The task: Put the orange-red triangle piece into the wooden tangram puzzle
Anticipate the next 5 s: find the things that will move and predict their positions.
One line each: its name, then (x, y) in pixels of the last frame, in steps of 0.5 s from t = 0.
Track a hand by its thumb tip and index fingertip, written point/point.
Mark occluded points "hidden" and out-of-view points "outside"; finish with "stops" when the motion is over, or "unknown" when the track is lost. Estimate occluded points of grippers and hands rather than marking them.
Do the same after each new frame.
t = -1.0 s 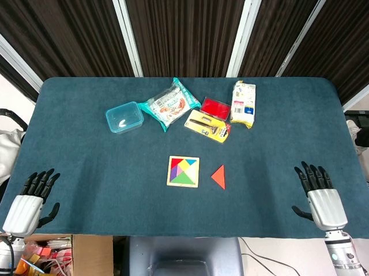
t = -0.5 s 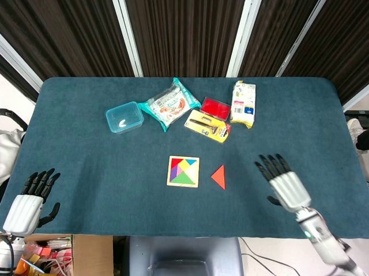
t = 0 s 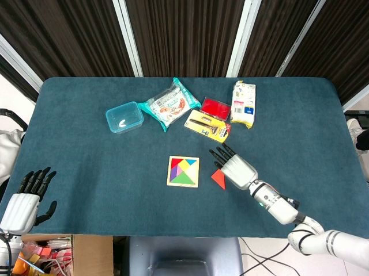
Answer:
right robot hand: (215, 163)/(209, 150) (211, 167)/(204, 154) (209, 169)/(201, 156) (208, 165)/(200, 151) (194, 157)/(186, 142) (184, 156)/(177, 140) (181, 159)/(175, 142) (180, 163)/(173, 147) stops

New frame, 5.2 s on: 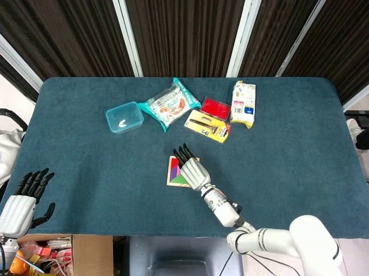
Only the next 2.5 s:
right robot hand: (180, 165)/(174, 149) (183, 163)/(178, 147) (186, 161)/(182, 146) (185, 163)/(180, 148) (186, 161)/(182, 148) (184, 155)/(184, 146)

